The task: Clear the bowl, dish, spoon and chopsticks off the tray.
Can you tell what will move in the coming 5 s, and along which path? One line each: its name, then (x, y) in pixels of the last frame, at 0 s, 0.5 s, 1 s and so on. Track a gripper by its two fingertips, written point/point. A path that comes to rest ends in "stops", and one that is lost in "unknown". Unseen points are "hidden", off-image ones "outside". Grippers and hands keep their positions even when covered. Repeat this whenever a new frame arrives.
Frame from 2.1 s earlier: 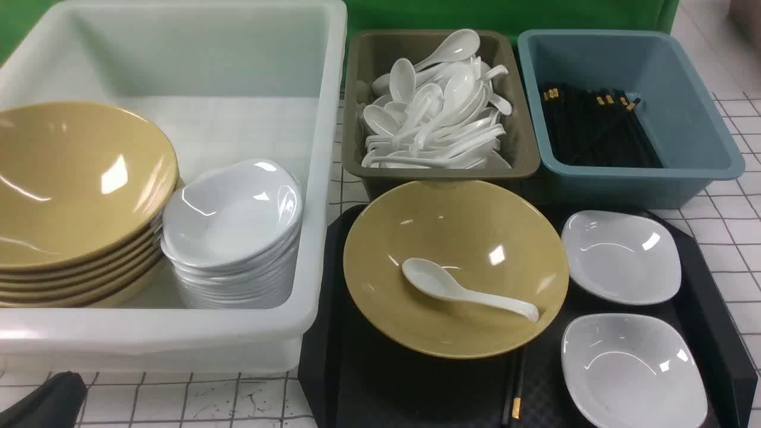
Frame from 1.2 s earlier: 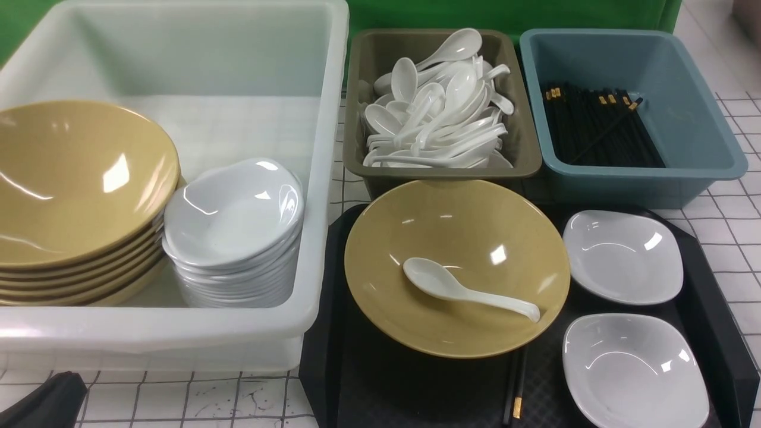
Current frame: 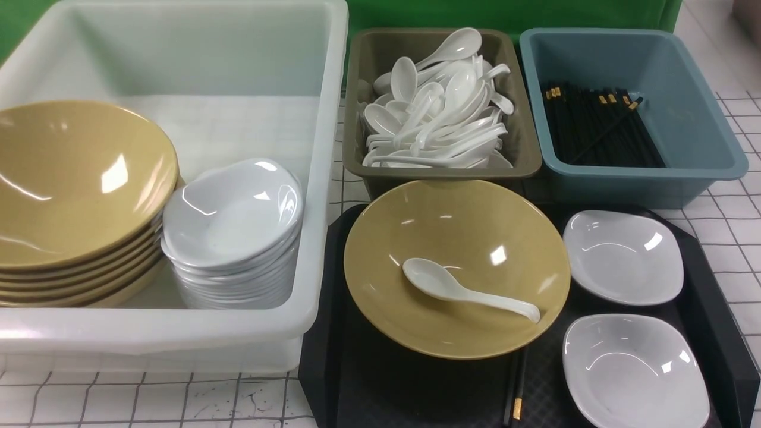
white soup spoon: (468, 289) (468, 289) (468, 289) (473, 285) (478, 281) (451, 212) (424, 144) (414, 117) stops
large tan bowl: (457, 269) (457, 269) (457, 269) (457, 269) (457, 269) (455, 268) (454, 267) (466, 280) (479, 294) (483, 300) (486, 281)
robot's left gripper: outside outside (396, 183)/(397, 184) (475, 258)/(486, 306) (481, 289)/(483, 299) (518, 77)/(521, 80) (448, 91)/(473, 115) (470, 303)/(471, 304) (493, 259)/(500, 265) (410, 209)/(448, 244) (433, 239)/(438, 243)
robot's right gripper: outside outside outside (760, 378)/outside (746, 374)/(749, 372) (745, 367)/(750, 365) (739, 369)/(744, 366) (728, 373)/(733, 370) (723, 383)/(728, 379) (714, 389)/(720, 384) (713, 389)/(720, 384)

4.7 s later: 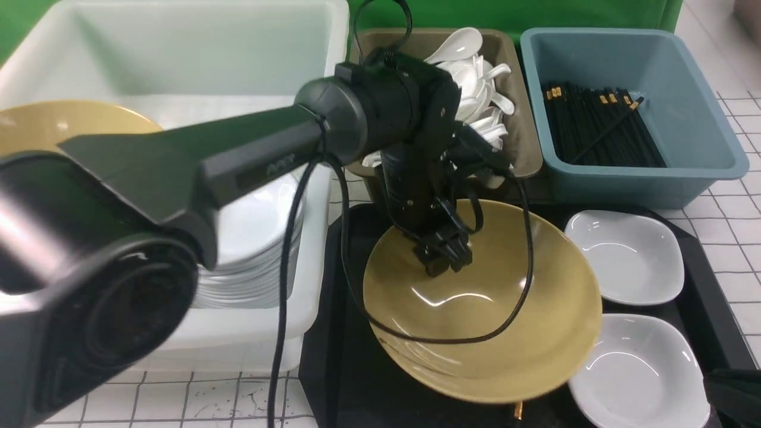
large tan bowl: (483, 301) (489, 267) (244, 209) (50, 165) (61, 172) stops
small white dish: (637, 372) (637, 372) (637, 372) (637, 372) (637, 372) (625, 356) (512, 274) (244, 201) (233, 204) stops
robot's left gripper: (417, 243)/(435, 266) (440, 176)/(442, 178) outside outside outside outside outside outside outside outside (3, 297)/(3, 297)
robot's right gripper: (714, 389)/(720, 384) (713, 389)/(720, 384) (713, 388)/(720, 384) (706, 394)/(728, 387) (703, 407)/outside (659, 387)/(685, 390) (567, 221)/(573, 220) (284, 179)/(293, 177) (427, 134)/(472, 127) (637, 316)/(677, 342) (612, 275)/(645, 301)

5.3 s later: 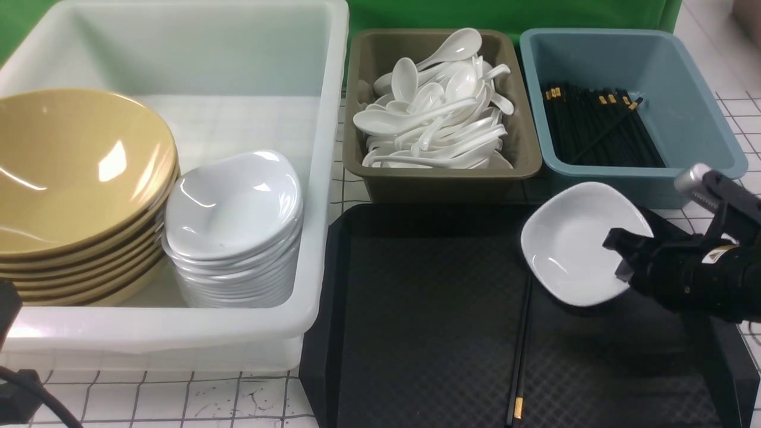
small white dish: (587, 244) (550, 139) (311, 164) (242, 188) (228, 202) stops
black chopstick with gold band: (527, 333) (525, 333) (524, 333) (524, 333) (524, 333) (531, 335) (542, 335) (567, 260) (631, 37) (598, 126) (599, 126)
black chopstick: (522, 332) (519, 332) (518, 332) (518, 332) (518, 332) (513, 332) (501, 331) (477, 331) stops
robot's right gripper: (625, 273)/(634, 279) (636, 174)/(643, 176) (341, 190)/(348, 191) (281, 177)/(317, 171) (552, 306)/(592, 291) (517, 379)/(555, 372) (554, 380)/(561, 376) (592, 339)/(599, 334) (614, 20)/(623, 19) (584, 148)/(600, 142) (527, 273)/(553, 260)

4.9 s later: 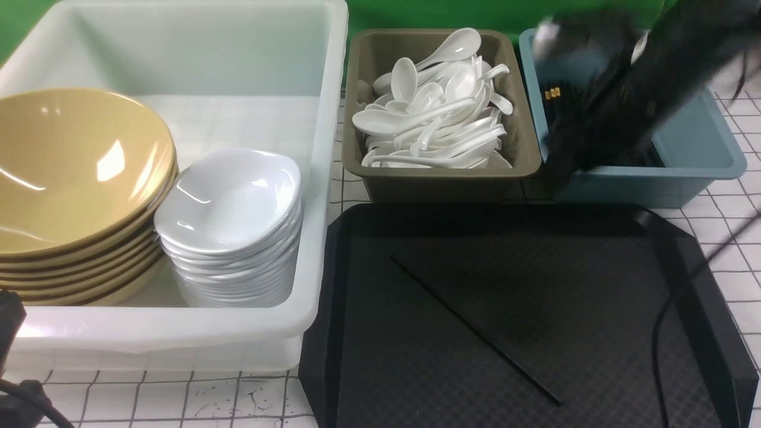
black chopstick: (477, 331) (477, 331) (528, 237) (570, 164) (592, 126) stops
robot's left gripper: (9, 308)/(9, 308) (9, 307)/(9, 307) (8, 305)/(8, 305) (0, 297)/(0, 297) (0, 297)/(0, 297) (7, 310)/(7, 310) (8, 312)/(8, 312) (8, 312)/(8, 312) (8, 312)/(8, 312) (8, 313)/(8, 313) (8, 330)/(8, 330)
robot's right gripper: (546, 189)/(574, 180) (519, 388)/(542, 363) (524, 336)/(528, 331) (621, 87)/(627, 86) (603, 122)/(627, 121) outside outside outside outside outside outside

